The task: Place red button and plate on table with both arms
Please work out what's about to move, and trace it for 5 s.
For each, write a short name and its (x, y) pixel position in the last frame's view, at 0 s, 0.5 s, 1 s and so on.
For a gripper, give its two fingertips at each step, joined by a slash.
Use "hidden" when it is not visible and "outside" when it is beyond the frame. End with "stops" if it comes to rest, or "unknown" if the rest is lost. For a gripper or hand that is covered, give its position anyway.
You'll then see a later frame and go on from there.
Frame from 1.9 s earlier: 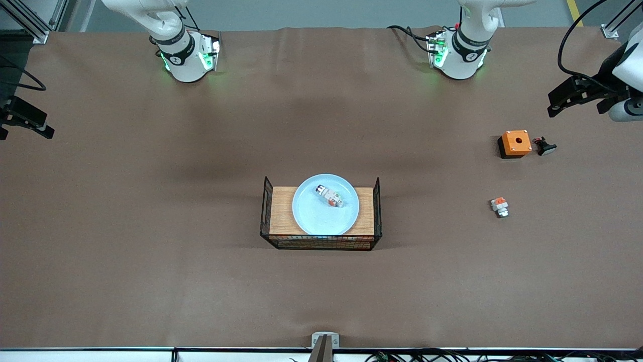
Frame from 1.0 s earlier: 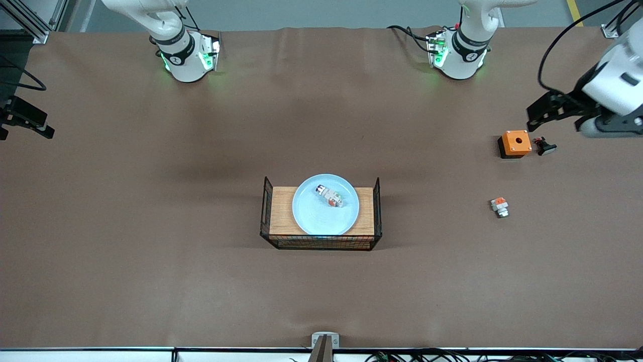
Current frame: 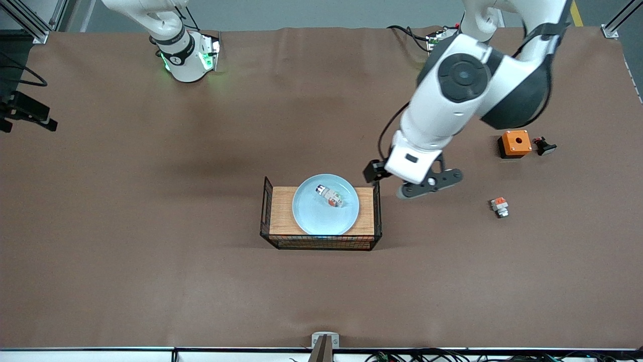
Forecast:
red button with white body: (329, 196) (329, 196) (329, 196) (329, 196) (329, 197) (329, 198) (350, 192) (388, 181) (451, 172) (514, 169) (555, 172)
robot's left gripper: (373, 182)/(406, 172) (322, 186)/(349, 171) (320, 201)/(339, 182) (320, 205)/(336, 188) (324, 207)/(338, 192) (327, 204)/(334, 196) (333, 201)/(341, 193) (376, 189)/(385, 181) (444, 181)/(455, 174) (513, 173)/(526, 168) (552, 177)/(565, 172)
robot's right gripper: (12, 129)/(54, 128) (36, 106)/(76, 106) (68, 97)/(103, 105) (121, 84)/(148, 101) (202, 77)/(216, 103) (255, 96)/(262, 124) (278, 107)/(286, 134) (295, 120)/(303, 147) (311, 138)/(319, 164) (317, 150)/(323, 176) (319, 159)/(323, 179)

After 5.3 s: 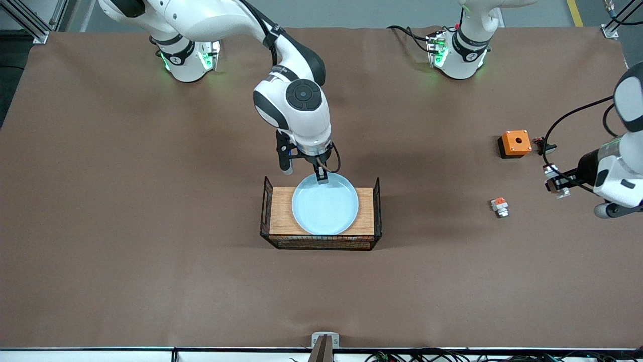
light blue plate: (325, 204) (325, 203) (327, 191) (329, 178) (300, 169) (257, 161) (213, 171) (169, 187) (147, 198) (152, 202) (157, 206)
red button with white body: (557, 181) (523, 201) (505, 213) (487, 225) (481, 229) stops
robot's left gripper: (548, 188)/(560, 184) (517, 206)/(527, 203) (479, 224)/(489, 222) (477, 234)/(487, 231) (482, 245)/(508, 239) (511, 234)/(542, 227) (540, 234)/(573, 224) (565, 204)/(601, 193) (571, 174)/(609, 162) (578, 163)/(617, 152) (566, 135)/(608, 127)
robot's right gripper: (320, 163)/(323, 180) (321, 172)/(323, 177) (323, 175)/(324, 176) (324, 154)/(324, 155) (307, 122)/(307, 123) (243, 120)/(244, 121) (168, 147)/(169, 148) (121, 172)/(122, 173) (109, 197)/(110, 197) (117, 204)/(118, 204) (127, 208)/(128, 208)

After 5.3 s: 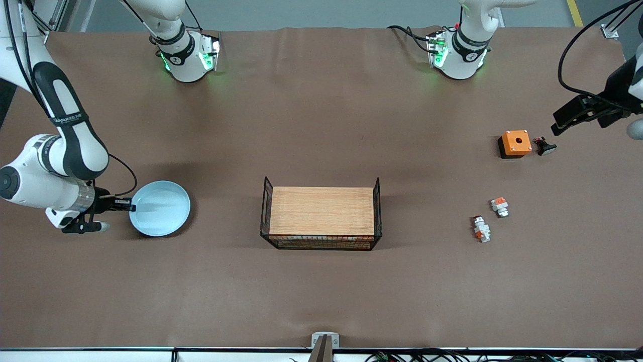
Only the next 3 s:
robot's left gripper: (554, 132)/(597, 125) (541, 131)/(584, 125) (540, 130)/(583, 125) (548, 126)/(591, 122) stops
robot's right gripper: (132, 208)/(133, 208) (134, 210)/(135, 210) (133, 214)/(137, 213) (106, 219)/(129, 218) (95, 202)/(125, 202) (78, 164)/(113, 165) (37, 135)/(79, 137)

